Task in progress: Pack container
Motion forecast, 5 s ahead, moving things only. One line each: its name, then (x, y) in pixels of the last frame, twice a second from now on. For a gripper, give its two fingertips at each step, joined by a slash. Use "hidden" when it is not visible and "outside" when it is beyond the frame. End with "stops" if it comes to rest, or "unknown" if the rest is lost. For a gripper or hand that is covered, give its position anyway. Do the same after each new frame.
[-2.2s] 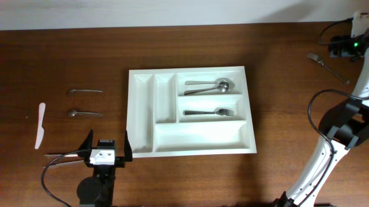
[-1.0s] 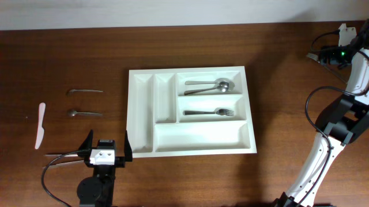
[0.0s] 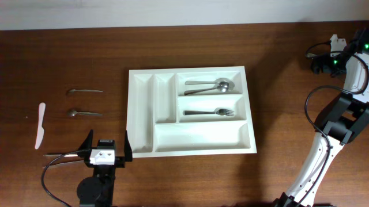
metal fork: (327, 68) (327, 68) (326, 69) (324, 70) (324, 73) (324, 73) (330, 64) (329, 48) (310, 38) (276, 44) (241, 69)
robot's right gripper: (313, 66)/(336, 66) (313, 68)/(336, 68) (317, 69)/(332, 69) (321, 70)/(328, 69) (324, 70)/(325, 70) (324, 70)/(324, 70) (326, 68)/(327, 68) (326, 32)/(326, 32) (316, 32)/(316, 32) (271, 41)/(271, 41) (236, 74)/(236, 74)

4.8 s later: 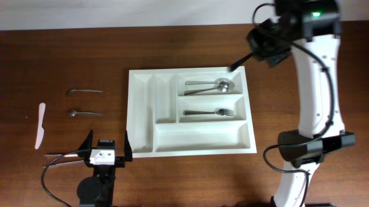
metal fork: (254, 54) (223, 89) (218, 96) (216, 102) (210, 109) stops
robot's left gripper: (93, 131)/(125, 131) (93, 131)/(125, 131) (93, 131)/(125, 131) (93, 131)/(125, 131) (93, 131)/(125, 131) (93, 131)/(125, 131) (93, 131)/(125, 131) (93, 131)/(125, 131) (86, 134)/(120, 134) (72, 124)/(110, 125) (65, 117)/(101, 109)
robot's right gripper: (250, 56)/(251, 56) (226, 89)/(226, 89) (219, 101)/(219, 101) (218, 103)/(218, 104) (221, 100)/(222, 107) (252, 53)/(271, 73) (305, 58)/(342, 66) (326, 74)/(361, 78) (333, 90)/(362, 97) (338, 82)/(368, 88) (344, 81)/outside

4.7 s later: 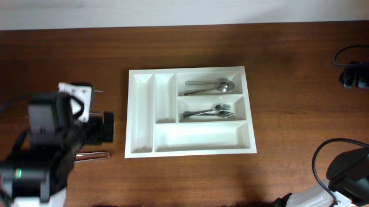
robot's left gripper: (72, 115)/(110, 117) (38, 128)/(73, 108) (35, 177)/(50, 139) (54, 165)/(55, 130) (54, 169)/(63, 138) (67, 170)/(82, 142) (77, 182)/(84, 153) (78, 175)/(83, 147) (79, 172)/(85, 145) (84, 175)/(89, 149) (85, 174)/(90, 148)

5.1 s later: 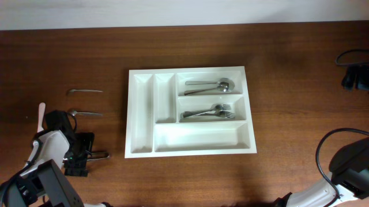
metal tongs: (77, 158) (77, 158) (77, 158) (78, 148) (79, 133) (80, 118) (122, 107) (175, 97) (177, 102) (180, 107) (187, 117)
robot's left gripper: (86, 175)/(91, 148) (86, 175)/(91, 148) (85, 168)/(88, 153) (86, 162)/(87, 160) (74, 144)/(75, 141) (77, 121)/(78, 118) (135, 107)/(137, 105) (175, 105)/(178, 105) (174, 117)/(177, 118) (181, 115)/(184, 114) (187, 120)/(189, 117)

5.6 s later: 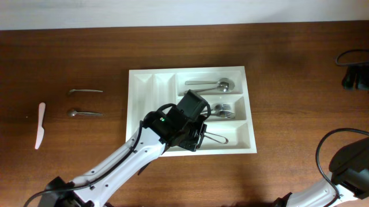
metal tongs: (197, 131) (203, 139) (206, 144) (207, 146) (205, 144) (202, 141) (199, 137) (199, 140) stops
robot's left gripper: (202, 134)/(203, 131) (212, 149)/(213, 146) (210, 146)/(211, 143) (212, 151)/(214, 148) (209, 149)/(211, 144) (208, 145)/(210, 139) (204, 144)/(208, 132) (206, 125)/(216, 104) (163, 104)/(190, 98) (116, 99)/(144, 88) (82, 109)/(96, 82)

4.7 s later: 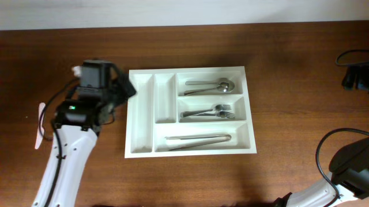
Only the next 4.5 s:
robot's left gripper: (98, 100)/(124, 83) (85, 112)/(97, 85) (83, 132)/(83, 105) (81, 134)/(79, 107) (81, 140)/(79, 115) (76, 124)/(77, 99) (77, 132)/(80, 109) (79, 132)/(83, 110) (78, 129)/(82, 106) (79, 129)/(84, 106)

